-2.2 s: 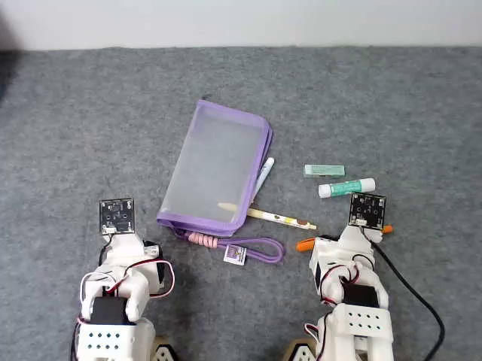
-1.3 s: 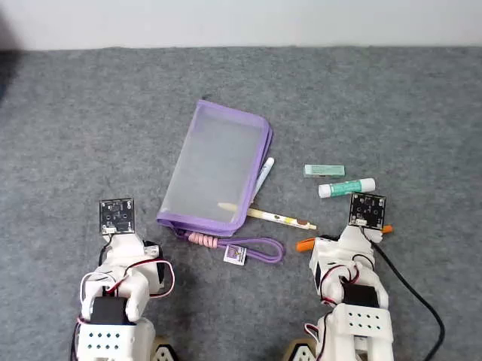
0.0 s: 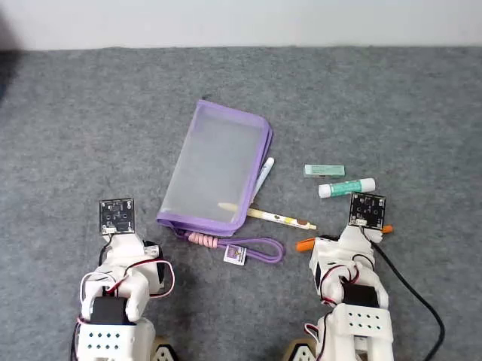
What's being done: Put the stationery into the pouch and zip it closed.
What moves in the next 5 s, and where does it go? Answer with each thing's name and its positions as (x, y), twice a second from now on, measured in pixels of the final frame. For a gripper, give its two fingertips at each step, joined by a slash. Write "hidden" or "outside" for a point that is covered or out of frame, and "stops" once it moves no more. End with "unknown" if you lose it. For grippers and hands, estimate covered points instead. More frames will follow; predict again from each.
purple mesh zipper pouch: (215, 168) (215, 168) (215, 168) (215, 168) (215, 168) (213, 161) (209, 154) (212, 153) (220, 150) (223, 147) (226, 144)
pastel blue and yellow highlighter: (254, 190) (254, 190) (254, 190) (254, 190) (254, 190) (251, 185) (248, 179) (250, 178) (255, 177) stops
left gripper: (138, 241)/(145, 241) (138, 241)/(145, 241) (138, 241)/(145, 241) (138, 241)/(145, 241) (138, 241)/(145, 241) (138, 241)/(145, 241) (138, 241)/(145, 241) (138, 241)/(145, 241) (138, 241)/(145, 241) (137, 233)/(147, 234) (136, 224)/(148, 225)
right gripper: (336, 236)/(344, 238) (315, 226)/(329, 226) (290, 210)/(312, 208) (251, 227)/(269, 218) (213, 245)/(227, 228) (203, 242)/(216, 225) (204, 236)/(214, 224) (210, 230)/(217, 222) (219, 222)/(226, 216) (217, 215)/(224, 209) (212, 207)/(219, 201)

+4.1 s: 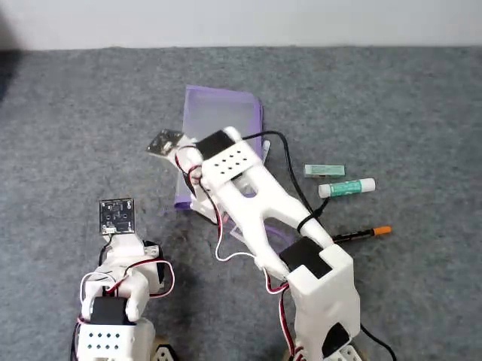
purple mesh zipper pouch: (221, 150) (224, 147) (226, 144) (228, 143) (227, 153) (226, 158) (224, 159) (220, 158) (224, 162) (237, 167) (239, 169)
left gripper: (138, 241)/(145, 241) (137, 232)/(147, 232) (136, 222)/(149, 223) (138, 213)/(155, 214) (149, 205)/(179, 205) (158, 198)/(197, 200) (162, 196)/(199, 201) (164, 196)/(193, 203) (165, 194)/(183, 197) (165, 194)/(180, 195) (165, 199)/(180, 199)
right gripper: (221, 220)/(227, 214) (216, 213)/(223, 207) (212, 206)/(218, 200) (208, 201)/(215, 195) (211, 206)/(218, 200) (214, 207)/(221, 201) (211, 210)/(218, 204) (207, 217)/(214, 211) (210, 222)/(217, 216) (215, 231)/(222, 225) (228, 235)/(236, 228)

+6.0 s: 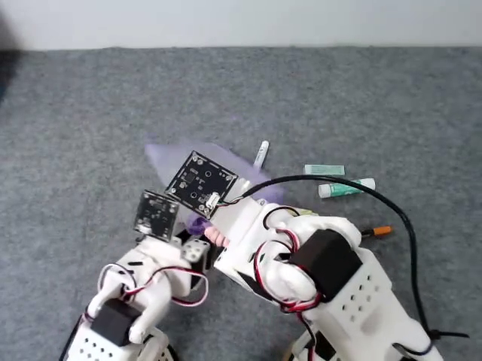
purple mesh zipper pouch: (212, 182) (202, 176) (207, 184) (208, 184) (208, 183) (206, 179) (204, 178) (207, 180) (205, 173) (209, 169) (215, 181)
pastel blue and yellow highlighter: (253, 177) (253, 177) (253, 177) (253, 177) (253, 177) (253, 177) (253, 177) (253, 177) (253, 177) (253, 177) (271, 190)
left gripper: (189, 226)/(209, 234) (181, 225)/(197, 227) (171, 220)/(187, 224) (164, 217)/(183, 222) (171, 221)/(203, 230) (165, 211)/(203, 221) (159, 206)/(198, 216) (158, 210)/(198, 219) (163, 205)/(186, 210) (169, 201)/(179, 203) (164, 205)/(170, 206)
right gripper: (222, 249)/(230, 241) (226, 234)/(234, 227) (225, 230)/(233, 222) (224, 229)/(233, 222) (224, 229)/(233, 222) (224, 229)/(233, 222) (224, 229)/(233, 222) (224, 229)/(233, 222) (224, 229)/(232, 222) (224, 231)/(233, 223) (243, 235)/(253, 228)

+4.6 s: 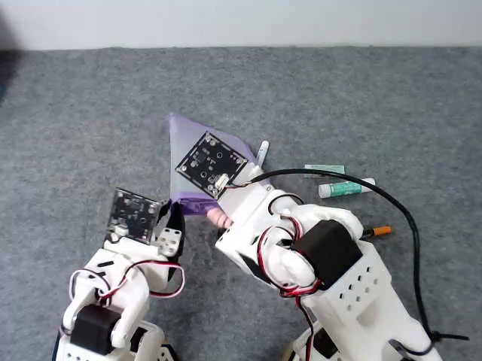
purple mesh zipper pouch: (210, 168) (217, 186) (217, 198) (219, 200) (223, 202) (217, 207) (210, 212) (208, 214) stops
pastel blue and yellow highlighter: (253, 177) (277, 194) (288, 202) stops
left gripper: (170, 200)/(177, 202) (161, 207)/(167, 207) (151, 216)/(157, 215) (147, 217)/(166, 220) (155, 213)/(180, 222) (159, 215)/(174, 226) (156, 221)/(163, 229) (153, 223)/(160, 231) stops
right gripper: (224, 231)/(233, 223) (250, 237)/(261, 230) (271, 236)/(285, 228) (281, 232)/(295, 224) (282, 232)/(296, 224) (282, 232)/(296, 225) (282, 234)/(297, 226) (291, 233)/(310, 225) (307, 226)/(333, 220) (323, 220)/(355, 216) (340, 204)/(370, 202)

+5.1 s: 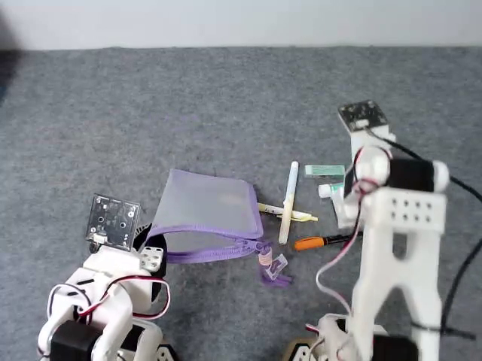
purple mesh zipper pouch: (208, 217) (208, 217) (208, 217) (208, 217) (208, 217) (208, 217) (207, 217) (208, 202) (210, 197) stops
green and white glue stick: (346, 188) (346, 188) (346, 188) (346, 188) (347, 190) (346, 197) (344, 181) (293, 169) (238, 166) (191, 168) (197, 187)
left gripper: (153, 223)/(160, 232) (153, 223)/(160, 232) (153, 223)/(160, 232) (153, 223)/(160, 232) (153, 223)/(160, 232) (153, 223)/(160, 232) (151, 223)/(158, 232) (149, 203)/(158, 207) (151, 196)/(159, 199) (153, 193)/(161, 196) (154, 193)/(162, 196)
right gripper: (345, 199)/(373, 197) (325, 184)/(360, 184) (317, 172)/(352, 178) (340, 183)/(372, 200) (343, 181)/(371, 201) (346, 185)/(361, 193) (340, 168)/(358, 174) (283, 165)/(304, 164) (224, 165)/(249, 159) (175, 169)/(201, 157) (183, 183)/(204, 163)

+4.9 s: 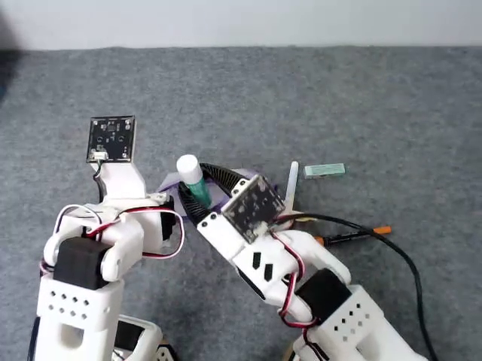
pastel blue and yellow highlighter: (288, 202) (291, 203) (291, 203) (291, 203) (291, 203) (291, 203) (290, 204) (289, 202) (287, 204) (263, 197) (224, 181)
green and white glue stick: (197, 187) hidden (197, 199) stops
right gripper: (182, 184)/(202, 165) (188, 178)/(210, 153) (278, 151)/(304, 147) (284, 170)/(311, 166) (287, 184)/(314, 181) (283, 181)/(307, 179) (287, 181)/(303, 181) (287, 174)/(300, 173) (283, 169)/(299, 168) (254, 167)/(273, 162) (209, 162)/(228, 152)

